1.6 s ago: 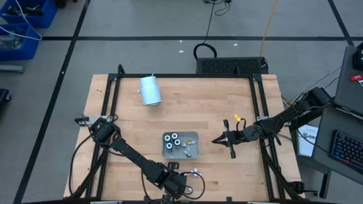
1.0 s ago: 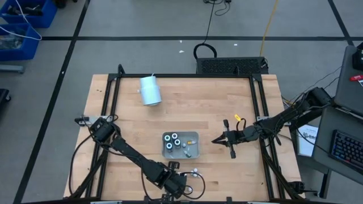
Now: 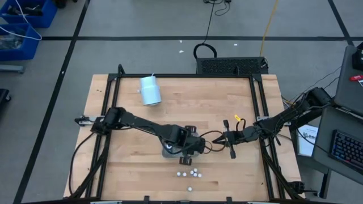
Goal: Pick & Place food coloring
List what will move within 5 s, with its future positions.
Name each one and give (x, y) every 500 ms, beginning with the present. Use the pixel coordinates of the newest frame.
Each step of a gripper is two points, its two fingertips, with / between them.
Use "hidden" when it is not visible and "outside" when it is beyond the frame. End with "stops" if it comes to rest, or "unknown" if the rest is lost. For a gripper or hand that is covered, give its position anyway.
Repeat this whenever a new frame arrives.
robot's left gripper: (194, 146)/(194, 148) (192, 147)/(191, 149) (192, 147)/(192, 149) (194, 144)/(193, 152) (175, 136)/(175, 139) (152, 134)/(152, 134) (149, 122)/(149, 124) (149, 124)/(149, 126) stops
robot's right gripper: (212, 142)/(212, 142) (212, 142)/(212, 142) (212, 142)/(212, 142) (212, 142)/(212, 142) (212, 142)/(212, 142) (212, 144)/(212, 144) (206, 156)/(206, 156) (199, 177)/(198, 174) stops

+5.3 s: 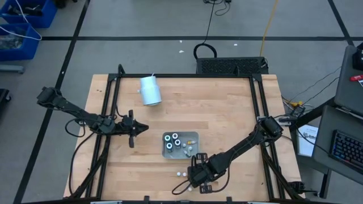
robot's left gripper: (149, 127)/(150, 128) (149, 127)/(150, 128) (149, 127)/(150, 128) (149, 127)/(150, 128) (149, 127)/(150, 128) (149, 127)/(150, 128) (149, 127)/(150, 128) (150, 130)/(149, 132) (151, 132)/(150, 134) (171, 164)/(171, 166) (181, 173)/(179, 180)
robot's right gripper: (199, 177)/(199, 174) (200, 172)/(200, 170) (186, 146)/(186, 144) (184, 150)/(184, 148) (184, 151)/(184, 149) (184, 152)/(184, 148) (189, 151)/(188, 145) (206, 146)/(206, 146) (213, 143)/(213, 143) stops

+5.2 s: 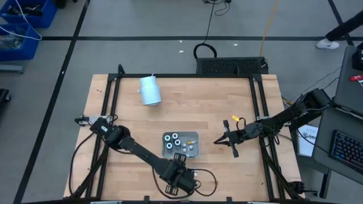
robot's left gripper: (180, 168)/(178, 177) (180, 170)/(178, 178) (180, 172)/(178, 176) (178, 172)/(178, 174) (189, 154)/(189, 156) (189, 152)/(189, 154) (190, 152)/(189, 154) (190, 151)/(189, 157) (175, 148)/(174, 153) (160, 149)/(160, 149) (158, 137)/(158, 137)

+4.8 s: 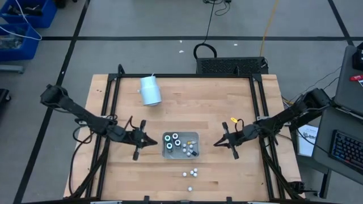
robot's left gripper: (158, 144)/(158, 144) (158, 134)/(158, 135) (158, 138)/(158, 139) stops
robot's right gripper: (213, 146)/(213, 146) (208, 161)/(208, 161) (201, 174)/(199, 172) (198, 170)/(193, 167) (197, 173)/(193, 170) (198, 172)/(194, 170) (200, 168)/(198, 167) (194, 160)/(192, 158) (192, 152)/(190, 150) (191, 152)/(190, 150) (195, 152)/(194, 150)

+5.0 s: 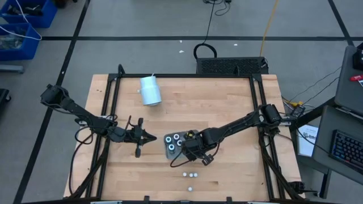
robot's left gripper: (158, 138)/(157, 139) (158, 138)/(157, 139) (158, 138)/(157, 139) (157, 142)/(157, 143) (166, 148)/(166, 149) (188, 179)/(188, 183) (186, 168)/(184, 179) (185, 171)/(183, 179) (186, 170)/(184, 177) (186, 170)/(185, 176) (185, 171)/(185, 174)
robot's right gripper: (195, 152)/(194, 150) (194, 151)/(192, 147) (196, 152)/(193, 147) (208, 155)/(208, 155) (213, 148)/(213, 148) (216, 152)/(216, 152) stops

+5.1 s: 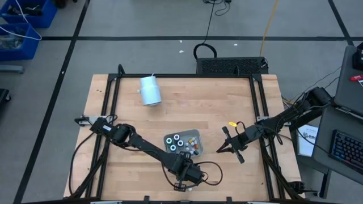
robot's left gripper: (185, 171)/(185, 174) (186, 171)/(186, 173) (186, 172)/(185, 174) (185, 171)/(184, 174) (185, 171)/(184, 174) (185, 171)/(184, 174) (185, 171)/(184, 174) (185, 170)/(185, 172) (187, 163)/(187, 166) (190, 132)/(191, 135) (192, 133)/(191, 135)

